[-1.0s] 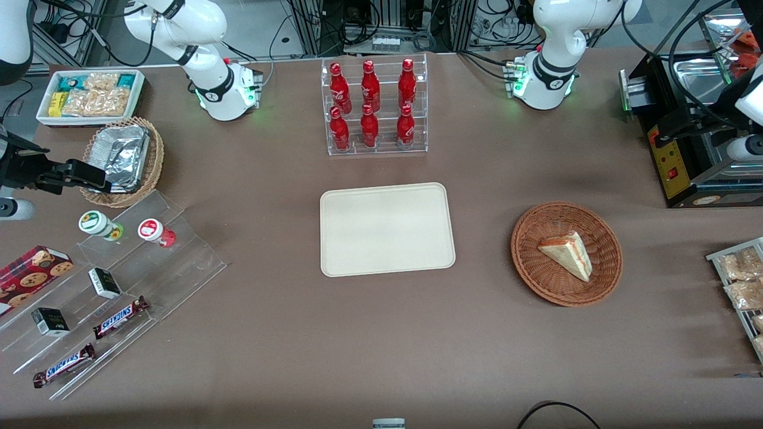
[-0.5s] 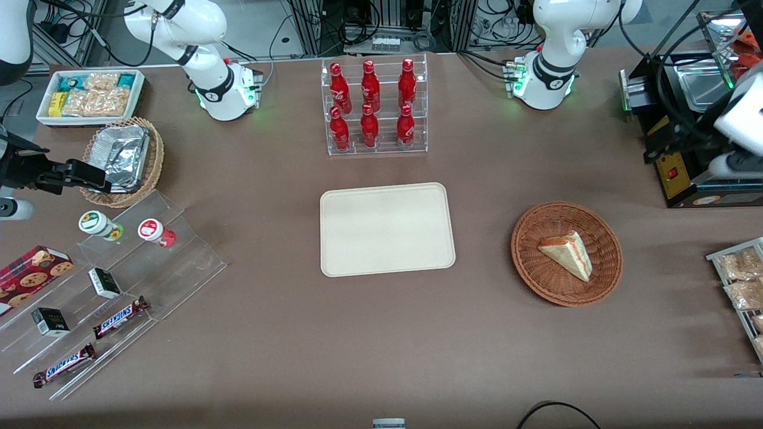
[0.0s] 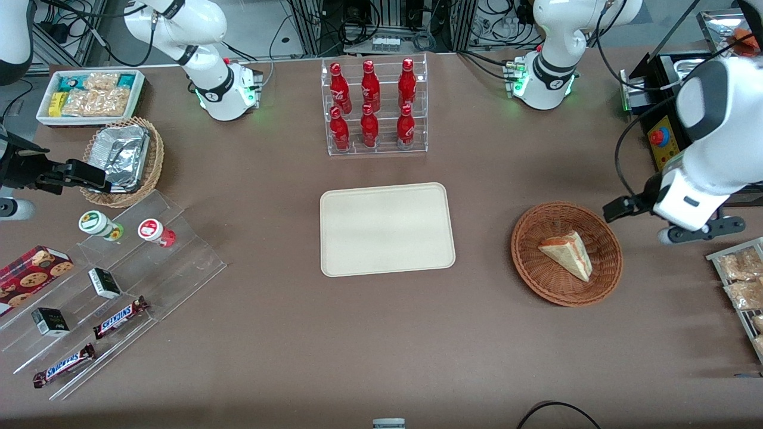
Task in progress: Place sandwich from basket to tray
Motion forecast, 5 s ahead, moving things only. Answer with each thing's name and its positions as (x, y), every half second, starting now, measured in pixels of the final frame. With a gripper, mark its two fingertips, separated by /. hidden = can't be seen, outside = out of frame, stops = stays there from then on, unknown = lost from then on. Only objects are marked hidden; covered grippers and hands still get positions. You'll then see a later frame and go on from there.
triangular sandwich: (569, 254) (569, 254) (569, 254) (569, 254) (570, 254) (573, 255) (570, 252) (540, 239) (470, 226) (432, 223) (410, 226)
gripper: (609, 218)/(649, 210) (575, 246)/(602, 226) (560, 245)/(585, 224) (563, 246)/(586, 225) (561, 250)/(575, 235) (564, 251)/(571, 243) (569, 240)/(574, 235) (537, 222)/(544, 218) (463, 199)/(470, 197) (400, 196)/(407, 195) (388, 210)/(394, 210)

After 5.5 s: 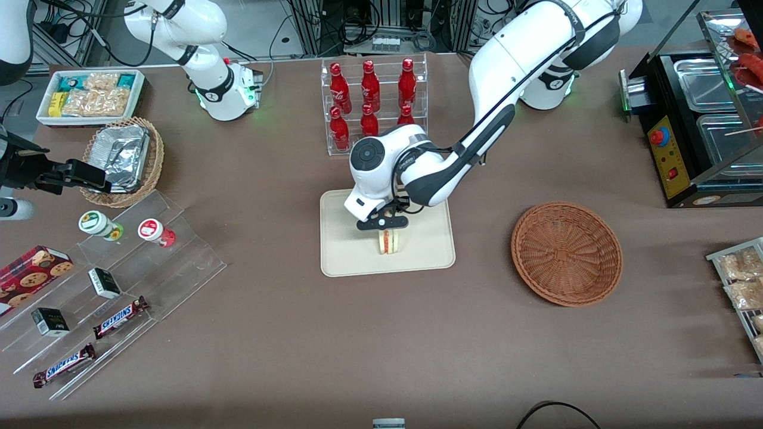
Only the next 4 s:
gripper: (385, 215)/(391, 214) (374, 218)/(397, 216) (375, 219)/(410, 211) (418, 215)/(457, 201) (501, 193)/(545, 182) (543, 176)/(591, 167) (595, 156)/(645, 152) (649, 146)/(700, 147) (665, 148)/(717, 148)

